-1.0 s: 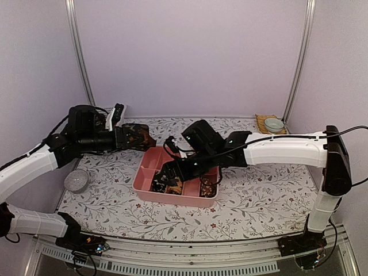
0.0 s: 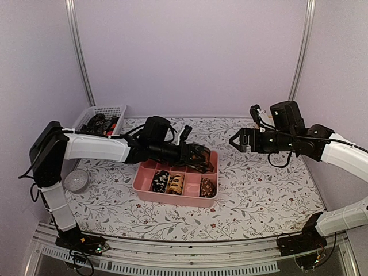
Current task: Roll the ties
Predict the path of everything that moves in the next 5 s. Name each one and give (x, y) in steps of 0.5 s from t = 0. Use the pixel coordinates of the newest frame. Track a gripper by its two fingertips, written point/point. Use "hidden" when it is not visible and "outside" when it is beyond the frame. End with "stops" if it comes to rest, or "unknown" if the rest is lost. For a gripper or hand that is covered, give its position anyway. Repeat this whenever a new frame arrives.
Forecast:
dark brown rolled tie: (199, 158) (196, 157) (197, 161) (195, 161) (193, 161) (189, 162) (184, 164) stops
pink divided box: (177, 176) (177, 176) (177, 176) (176, 176) (175, 176) (171, 176) (166, 177) (163, 178) stops
black floral rolled tie: (160, 182) (160, 182) (160, 182) (160, 181) (159, 181) (155, 181) (149, 182) (145, 182) stops
tan patterned rolled tie: (176, 184) (176, 184) (176, 184) (175, 184) (175, 184) (170, 185) (164, 185) (160, 186) stops
brown dotted rolled tie: (208, 188) (208, 188) (208, 188) (207, 188) (206, 188) (201, 189) (195, 191) (190, 191) stops
robot's left gripper: (199, 161)/(204, 159) (194, 160)/(200, 159) (193, 164)/(200, 164) (191, 164)/(198, 164) (188, 164)/(195, 164) (188, 165)/(195, 166) (177, 170)/(185, 172) (174, 166)/(188, 169) (171, 164)/(188, 168) (172, 156)/(190, 159) (175, 157)/(183, 159)
robot's right gripper: (230, 141)/(249, 143) (228, 140)/(248, 142) (228, 140)/(248, 142) (227, 139)/(246, 141) (227, 138)/(245, 140) (224, 137)/(242, 139) stops

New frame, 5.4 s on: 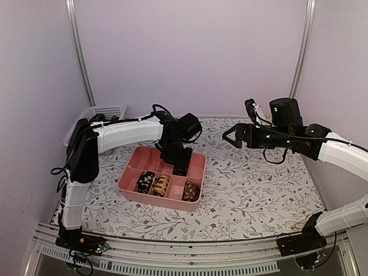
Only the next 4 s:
tan patterned rolled tie: (160, 186) (160, 186) (160, 186) (160, 186) (161, 186) (165, 185) (168, 184) stops
brown dotted rolled tie: (191, 191) (191, 191) (191, 191) (191, 191) (191, 191) (195, 190) (199, 189) stops
robot's left gripper: (177, 164)/(181, 165) (177, 162)/(182, 164) (178, 159)/(182, 160) (177, 154)/(187, 157) (136, 117)/(160, 118) (100, 138)/(123, 138) (91, 138)/(113, 138) (84, 144)/(104, 145) (87, 146)/(106, 148)
robot's right gripper: (222, 136)/(240, 138) (223, 137)/(241, 138) (221, 140)/(239, 141) (219, 148)/(237, 148) (203, 176)/(220, 174) (195, 167)/(206, 166) (216, 151)/(220, 151) (235, 151)/(254, 150) (272, 141)/(292, 141)

